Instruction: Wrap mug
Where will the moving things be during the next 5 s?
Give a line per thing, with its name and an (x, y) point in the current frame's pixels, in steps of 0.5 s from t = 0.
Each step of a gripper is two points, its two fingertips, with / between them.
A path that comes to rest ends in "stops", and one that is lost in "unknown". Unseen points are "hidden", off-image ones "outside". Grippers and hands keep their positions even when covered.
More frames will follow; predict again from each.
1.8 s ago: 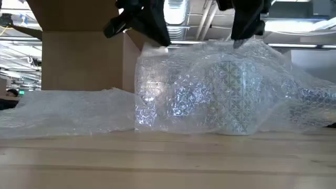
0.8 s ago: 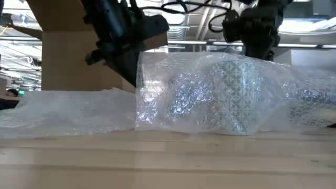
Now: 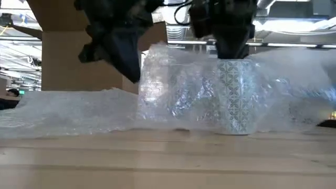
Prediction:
left gripper: (138, 82)/(134, 82) (110, 46)/(106, 46) (106, 27)/(102, 27) (95, 14)/(91, 14) (95, 9)/(91, 9) (95, 4)/(91, 4) outside outside outside outside outside
right gripper: (228, 72)/(232, 72) (226, 83)/(230, 83) (222, 55)/(226, 55) (229, 93)/(233, 93) (230, 87)/(234, 87) (232, 80)/(236, 80) (230, 75)/(234, 75) (226, 71)/(231, 71) (222, 62)/(226, 62) (222, 83)/(227, 83) (222, 75)/(226, 75)

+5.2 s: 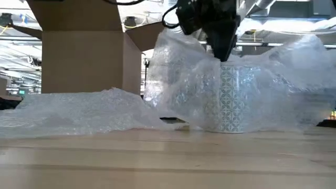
right gripper: (221, 62)/(225, 62) (228, 87)/(232, 87) (218, 77)/(223, 77) (212, 55)/(215, 55) (214, 67)/(217, 67) (221, 98)/(225, 98) (227, 88)/(231, 88) (233, 78)/(237, 78) (231, 70)/(235, 70) (223, 65)/(227, 65) (216, 60)/(219, 60)

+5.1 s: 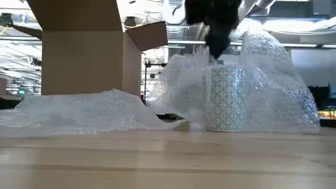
green patterned mug: (226, 98) (226, 98) (220, 81) (212, 76) (209, 77) (215, 87) stops
bubble wrap sheet: (236, 87) (242, 86) (247, 69) (230, 65) (228, 68) (251, 81) (231, 86) (226, 86) stops
left gripper: outside outside outside outside (94, 18)/(92, 21) (90, 6)/(87, 8) (86, 4)/(84, 7) (84, 4)/(81, 7) (83, 4)/(80, 7) stops
right gripper: (214, 59)/(217, 59) (215, 103)/(220, 103) (213, 81)/(218, 81) (209, 68)/(214, 68) (208, 64)/(214, 64) (214, 71)/(219, 71) (215, 23)/(220, 23) outside (209, 61)/(214, 61) (212, 50)/(217, 50) (213, 43)/(218, 43)

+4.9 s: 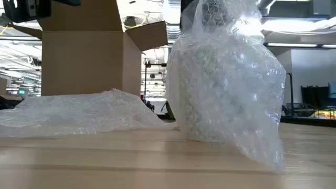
bubble wrap sheet: (226, 84) (230, 85) (232, 85) (232, 84) (232, 83) (232, 83) (220, 82) (211, 82) (214, 83) stops
right gripper: (213, 38)/(218, 38) (211, 62)/(216, 62) (203, 37)/(208, 37) (208, 46)/(213, 46) (210, 65)/(215, 65) (205, 37)/(211, 37) (205, 70)/(210, 70) outside (204, 66)/(209, 66) (202, 63)/(207, 63) (204, 63)/(212, 64)

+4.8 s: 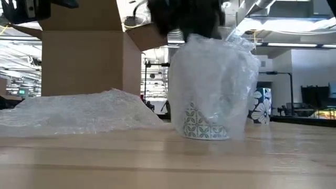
green patterned mug: (210, 92) (210, 92) (210, 92) (212, 91) (209, 92) (209, 92) (209, 92) (209, 92) (205, 93) (200, 93) (196, 93)
bubble wrap sheet: (213, 86) (213, 85) (212, 85) (215, 84) (212, 86) (212, 86) (212, 86) (212, 86) (206, 86) (201, 87) (196, 88)
right gripper: (200, 61)/(205, 61) (208, 65)/(220, 66) (216, 69)/(236, 71) (204, 66)/(214, 65) (193, 29)/(200, 28) (208, 45)/(219, 47) (203, 33)/(212, 33) (198, 20)/(205, 18) (198, 30)/(205, 29) (197, 40)/(205, 40) (197, 50)/(205, 50)

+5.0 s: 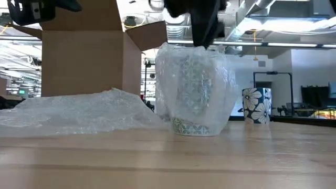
green patterned mug: (196, 93) (195, 93) (202, 59) (208, 25) hidden hidden hidden hidden hidden hidden hidden
bubble wrap sheet: (196, 88) (195, 88) (202, 55) (210, 21) hidden hidden hidden hidden hidden hidden hidden
cardboard box: (91, 70) (91, 70) (91, 70) (91, 70) (91, 70) (91, 70) (92, 72) (94, 73) stops
right gripper: (197, 50)/(205, 50) (200, 74)/(209, 74) outside outside outside outside outside outside (114, 42)/(117, 42) (118, 20)/(121, 19) (107, 37)/(111, 37)

